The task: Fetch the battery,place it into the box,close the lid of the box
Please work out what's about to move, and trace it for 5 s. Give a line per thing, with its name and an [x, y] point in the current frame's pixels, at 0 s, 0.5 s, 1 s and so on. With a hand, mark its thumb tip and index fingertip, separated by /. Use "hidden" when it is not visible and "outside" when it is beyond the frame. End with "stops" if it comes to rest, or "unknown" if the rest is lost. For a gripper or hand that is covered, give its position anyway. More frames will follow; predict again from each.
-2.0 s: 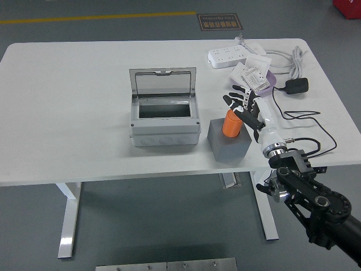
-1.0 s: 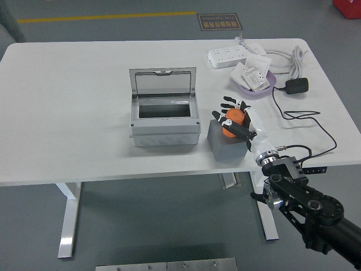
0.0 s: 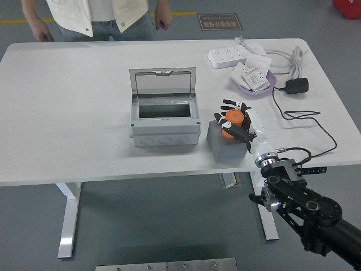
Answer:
orange cylindrical battery: [232, 124] [234, 124] [234, 124] [236, 119] [228, 113] [215, 110] [202, 101] [192, 94] [169, 98] [171, 95] [182, 92]
black and white robot hand: [215, 114]/[223, 100] [224, 118]/[223, 104] [223, 118]/[221, 110] [226, 110]/[223, 102] [219, 106]/[216, 96] [203, 104]/[199, 92] [183, 96]/[178, 85] [172, 97]/[167, 85] [149, 104]/[144, 91] [153, 100]/[148, 88] [165, 95]/[160, 84]
human hand on the left: [53, 40]/[47, 42] [89, 30]/[90, 36] [100, 36]/[93, 40] [115, 42]/[106, 46] [130, 46]/[121, 47] [130, 48]/[136, 56] [131, 47]/[135, 55] [133, 45]/[126, 53] [132, 64]/[124, 79] [138, 84]/[130, 101] [135, 89]/[130, 103]
human hand on the right: [157, 28]/[165, 29] [181, 29]/[186, 38] [178, 18]/[184, 24] [183, 30]/[187, 36] [176, 42]/[184, 44] [183, 48]/[175, 56] [181, 48]/[177, 55] [178, 49]/[186, 52] [188, 64]/[199, 74] [188, 78]/[198, 89] [188, 80]/[199, 92]

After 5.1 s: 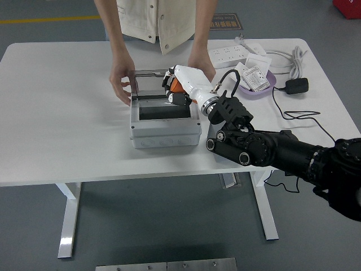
orange cylindrical battery: [185, 91] [181, 90] [172, 93] [170, 93] [171, 95] [172, 101] [166, 108] [154, 115] [157, 116] [160, 115] [163, 115]
black and white robot hand: [168, 94]/[164, 83] [162, 93]/[158, 83] [153, 96]/[148, 86] [151, 97]/[146, 87] [152, 99]/[148, 89] [153, 103]/[148, 92] [138, 105]/[137, 91] [106, 106]/[113, 86] [119, 82]/[127, 62] [140, 74]/[150, 57] [143, 84]/[153, 67]
human hand on the right: [188, 80]/[199, 93] [188, 81]/[199, 93] [188, 82]/[199, 93] [188, 82]/[199, 93] [188, 82]/[199, 93] [188, 83]/[199, 94] [188, 84]/[198, 95] [188, 86]/[198, 96] stops

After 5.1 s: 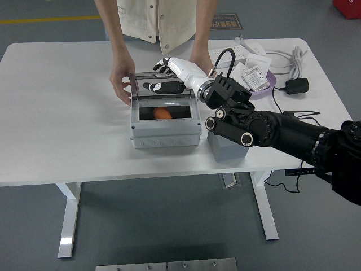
transparent hinged box lid: [163, 85] [163, 91] [165, 103] [166, 109] stops
black and white robot hand: [143, 85]/[153, 68] [141, 102]/[150, 82] [141, 119]/[148, 96] [148, 118]/[154, 96] [160, 107]/[165, 82] [207, 102]/[197, 80] [256, 95]/[235, 76] [276, 71]/[266, 52] [287, 50]/[266, 53] [289, 41]/[269, 44] [291, 42]/[272, 45]
human hand on the left: [135, 90]/[130, 103] [136, 90]/[130, 103] [136, 91]/[130, 104] [129, 72]/[127, 87] [42, 25]/[45, 35] outside outside outside outside outside outside
human hand on the right: [187, 88]/[197, 98] [188, 88]/[197, 98] [188, 88]/[197, 97] [182, 75]/[193, 87] [100, 46]/[108, 55] outside outside outside outside outside outside

